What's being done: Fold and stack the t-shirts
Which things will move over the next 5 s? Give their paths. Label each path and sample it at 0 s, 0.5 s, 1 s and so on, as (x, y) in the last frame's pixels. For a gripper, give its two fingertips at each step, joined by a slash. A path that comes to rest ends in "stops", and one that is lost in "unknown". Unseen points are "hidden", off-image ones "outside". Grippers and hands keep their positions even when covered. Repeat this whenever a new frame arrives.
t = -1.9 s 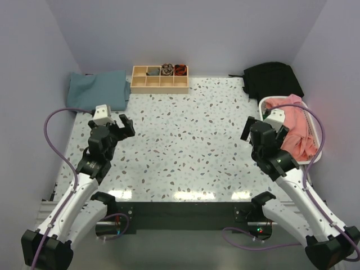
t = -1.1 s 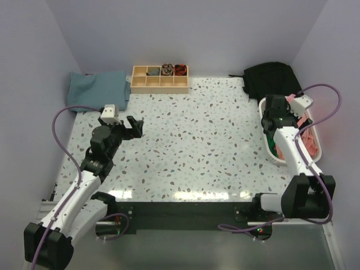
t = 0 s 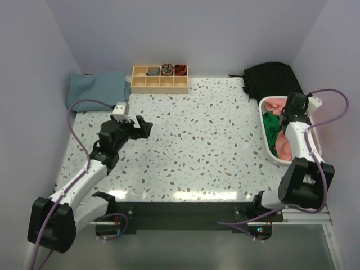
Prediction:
salmon t-shirt: (292, 129) (287, 126) (266, 120) (244, 119) (216, 152) (212, 161) (212, 161) (212, 161) (192, 152) (184, 154) (175, 155)
robot's left gripper: (135, 122)/(152, 123) (136, 119)/(153, 122) (135, 119)/(152, 122) (132, 120)/(149, 121) (131, 123)/(148, 123) (150, 134)/(164, 139) (159, 167)/(173, 172) (176, 172)/(176, 172) (152, 107)/(152, 107) (147, 104)/(147, 104) (158, 80)/(158, 80)
robot's right gripper: (291, 123)/(291, 123) (294, 94)/(294, 94) (286, 60)/(286, 60) (280, 49)/(280, 49) (262, 65)/(262, 65) (241, 115)/(242, 116) (229, 112)/(246, 116) (224, 125)/(241, 127) (212, 146)/(227, 145) (193, 148)/(208, 143) (187, 172)/(200, 164)

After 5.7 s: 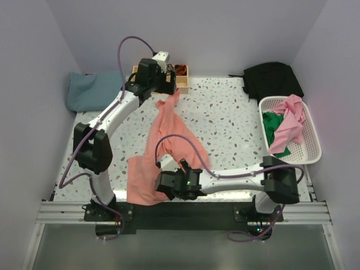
salmon t-shirt: (164, 156) (165, 159) (165, 159) (165, 159) (170, 161) (174, 156) (176, 161) (176, 169) stops
robot's left gripper: (159, 83)/(176, 86) (134, 117)/(152, 117) (134, 144)/(151, 140) (139, 143)/(153, 140) (151, 145)/(151, 145) (143, 120)/(143, 120) (141, 128)/(141, 128) (141, 160)/(155, 158) (135, 151)/(152, 148) (136, 150)/(154, 147) (137, 146)/(155, 145)
robot's right gripper: (171, 188)/(187, 175) (181, 140)/(200, 132) (157, 120)/(172, 111) (167, 119)/(177, 114) (187, 115)/(187, 115) (226, 117)/(226, 117) (226, 137)/(226, 137) (217, 172)/(233, 172) (216, 161)/(233, 162) (220, 152)/(227, 152) (221, 152)/(224, 152)

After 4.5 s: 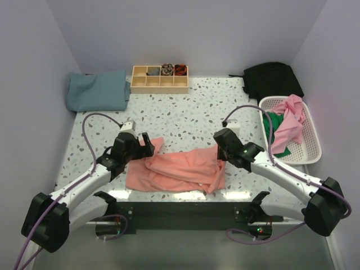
salmon t-shirt: (176, 169) (176, 169) (177, 169) (177, 169) (178, 160) (183, 145) (182, 154) (174, 169) (173, 164) (175, 151) (175, 150)
robot's left gripper: (136, 150)/(154, 147) (137, 147)/(155, 145) (143, 145)/(160, 145) (154, 150)/(162, 151) (154, 122)/(154, 122) (111, 111)/(111, 111) (89, 117)/(89, 117) (98, 118)/(98, 118) (130, 118)/(130, 118) (132, 108)/(132, 108) (119, 109)/(137, 105)
robot's right gripper: (220, 152)/(227, 152) (220, 152)/(226, 152) (225, 148)/(225, 148) (227, 147)/(227, 147) (234, 145)/(234, 145) (268, 127)/(268, 127) (285, 123)/(285, 123) (261, 105)/(261, 105) (230, 107)/(230, 107) (222, 91)/(226, 91) (218, 104)/(236, 105)

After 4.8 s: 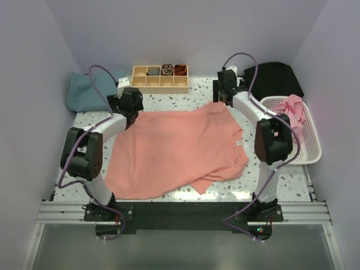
salmon t-shirt: (175, 150) (175, 150) (180, 154) stops
robot's left gripper: (117, 108)/(134, 103) (131, 130)/(148, 127) (139, 144)/(156, 143) (149, 140)/(166, 140) (133, 112)/(150, 108) (140, 119)/(155, 115) (137, 121)/(153, 116) (121, 125)/(137, 119) (120, 116)/(137, 111) (117, 120)/(133, 114) (118, 123)/(134, 117)
robot's right gripper: (220, 98)/(238, 97) (209, 131)/(225, 130) (212, 147)/(228, 149) (220, 142)/(238, 145) (210, 147)/(226, 149) (207, 149)/(223, 150) (207, 149)/(224, 151) (209, 148)/(225, 150) (215, 121)/(234, 123) (225, 105)/(242, 109) (220, 105)/(235, 108)

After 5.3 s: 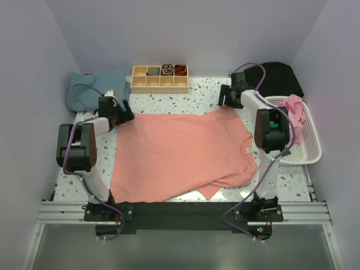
salmon t-shirt: (179, 154) (179, 153) (179, 152) (179, 152) (179, 152) (179, 152) (180, 150) (182, 147) (181, 153) (179, 160) (179, 162)
robot's left gripper: (119, 121)/(134, 115) (122, 119)/(131, 116) (115, 119)/(129, 113) (120, 113)/(127, 110) (119, 116)/(129, 113) (126, 115)/(126, 115) (125, 114)/(125, 114) (125, 112)/(125, 112) (122, 117)/(122, 117) (123, 139)/(123, 139) (113, 136)/(113, 136)
robot's right gripper: (220, 105)/(233, 107) (226, 106)/(231, 106) (226, 106)/(229, 106) (225, 104)/(228, 104) (224, 104)/(228, 104) (227, 104)/(227, 104) (231, 97)/(231, 97) (235, 96)/(235, 96) (236, 108)/(236, 108) (228, 143)/(228, 143) (247, 143)/(247, 143)

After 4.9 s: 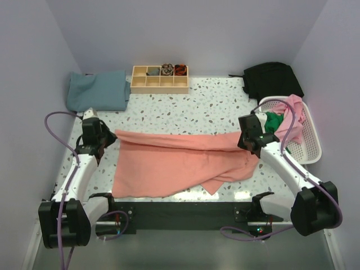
salmon t-shirt: (179, 162) (179, 161) (180, 156) (180, 163) (181, 165) (181, 165) (181, 163) (179, 145) (177, 141) stops
robot's left gripper: (114, 135)/(114, 135) (110, 134)/(110, 134) (113, 118)/(113, 118) (118, 140)/(118, 140) (109, 152)/(116, 147) (124, 136)/(128, 134) (135, 143)/(138, 141) (135, 125)/(137, 123) (128, 122)/(131, 121) (135, 121)/(139, 120) (137, 131)/(141, 129)
robot's right gripper: (245, 144)/(245, 144) (250, 130)/(250, 130) (244, 113)/(244, 113) (246, 143)/(246, 143) (245, 152)/(260, 156) (235, 143)/(247, 147) (231, 147)/(242, 150) (224, 125)/(235, 128) (224, 115)/(237, 118) (218, 124)/(229, 125) (209, 158)/(216, 159)

